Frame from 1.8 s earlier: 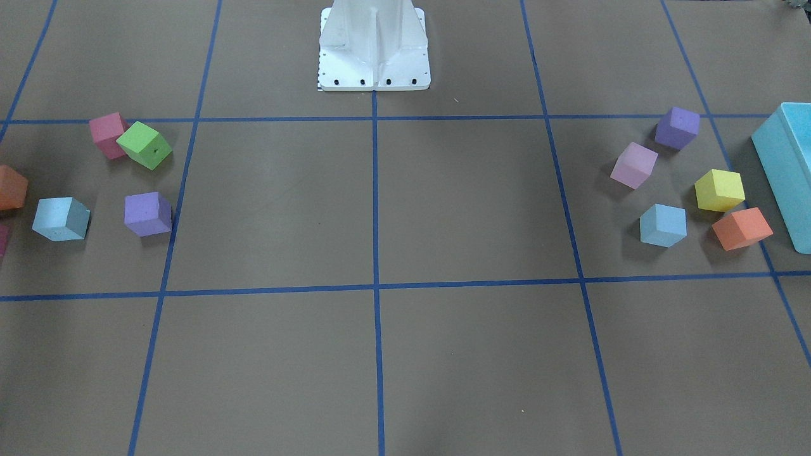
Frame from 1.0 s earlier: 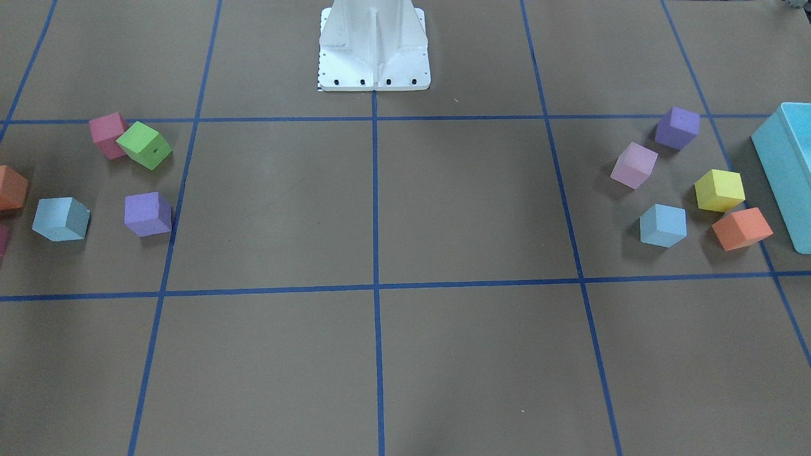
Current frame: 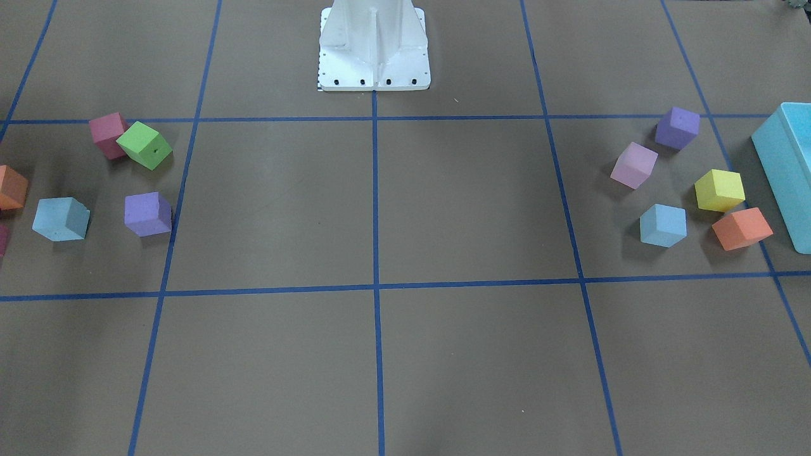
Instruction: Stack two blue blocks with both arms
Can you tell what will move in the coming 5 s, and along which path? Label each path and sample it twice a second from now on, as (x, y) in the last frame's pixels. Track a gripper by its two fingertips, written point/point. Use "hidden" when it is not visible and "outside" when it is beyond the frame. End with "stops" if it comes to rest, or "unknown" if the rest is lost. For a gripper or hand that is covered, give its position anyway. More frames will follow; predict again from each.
light blue block: (61, 219) (61, 219) (61, 219) (61, 219) (61, 219) (61, 219) (61, 219) (62, 219) (69, 221) (69, 223) (92, 223)
robot's right gripper: outside (36, 207)/outside (50, 207)/outside (75, 209)/(25, 217) (75, 213)/(25, 220) (74, 219)/(25, 227) (79, 219)/(30, 226) (91, 219)/(49, 226) (89, 222)/(59, 227) (91, 223)/(62, 228) (97, 229)/(67, 234)

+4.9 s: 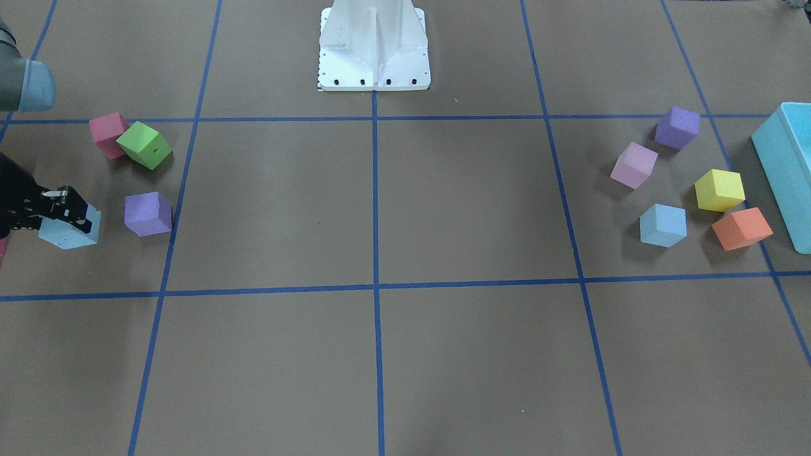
light blue block: (70, 225) (182, 212) (290, 201) (359, 208) (365, 212) (372, 217) (376, 221) stops
robot's left gripper: outside outside outside outside outside outside outside outside outside outside/(772, 213) (779, 256)/(727, 242)
robot's right gripper: (89, 228)/(59, 233) (180, 218)/(147, 223) (308, 202)/(278, 204) (371, 210)/(343, 212) (390, 218)/(363, 220) (388, 224)/(362, 225) (391, 223)/(360, 224) (400, 222)/(356, 223) (328, 268)/(275, 273) (95, 298)/(22, 309) outside

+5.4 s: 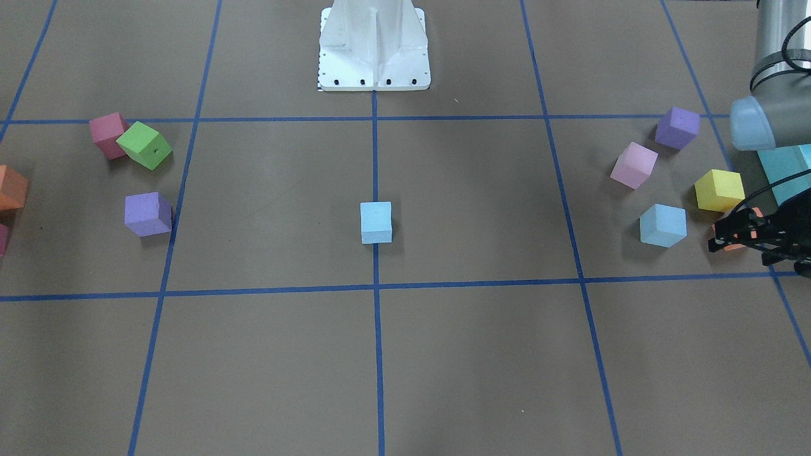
light blue block: (663, 225) (663, 225) (663, 225) (663, 225) (663, 225) (663, 225) (663, 225) (664, 226) (657, 227) (635, 226) (612, 226)
robot's left gripper: (750, 265)/(701, 252) (720, 255)/(675, 245) (707, 245)/(664, 234) (687, 241)/(646, 231) (684, 242)/(642, 233) (681, 236)/(640, 227) (682, 233)/(642, 225) (677, 232)/(646, 226) (672, 231)/(646, 226) (666, 229)/(641, 223) (634, 233)/(607, 227)

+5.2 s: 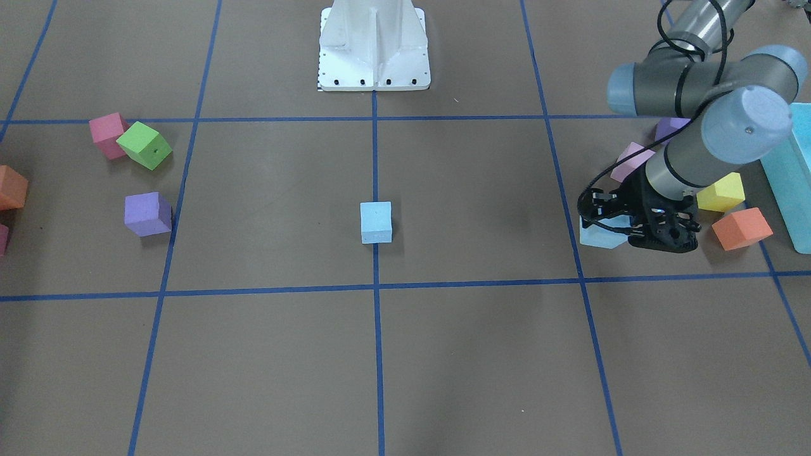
light blue block: (604, 225) (530, 221) (455, 216) (396, 216) (383, 224) (380, 220) (378, 213) (377, 208) stops
robot's left gripper: (613, 228)/(584, 224) (525, 206)/(494, 206) (444, 201)/(413, 203) (413, 218)/(382, 221) (400, 225)/(370, 226) (393, 217)/(364, 217) (396, 214)/(368, 214) (393, 210)/(365, 211) (390, 209)/(362, 210) (391, 209)/(361, 209) (397, 205)/(352, 205)

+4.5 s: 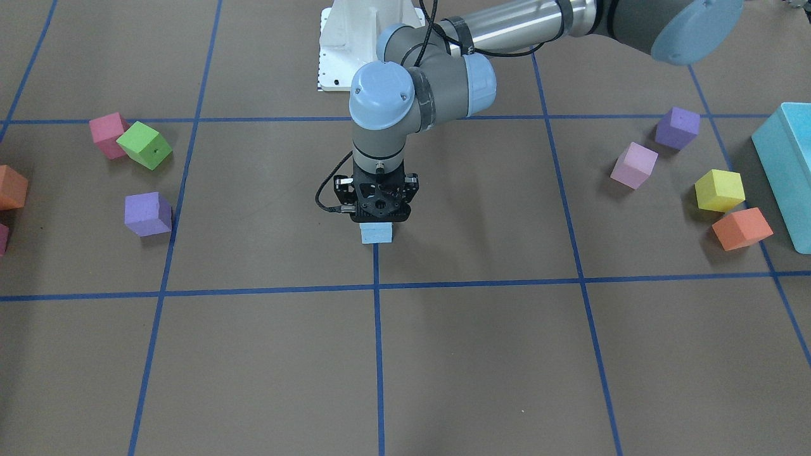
robot's left gripper: (391, 209)/(361, 209) (397, 205)/(352, 205) (399, 195)/(350, 191) (514, 201)/(461, 192) (710, 205)/(654, 191) (810, 203)/(754, 189) outside/(803, 192) outside outside outside outside

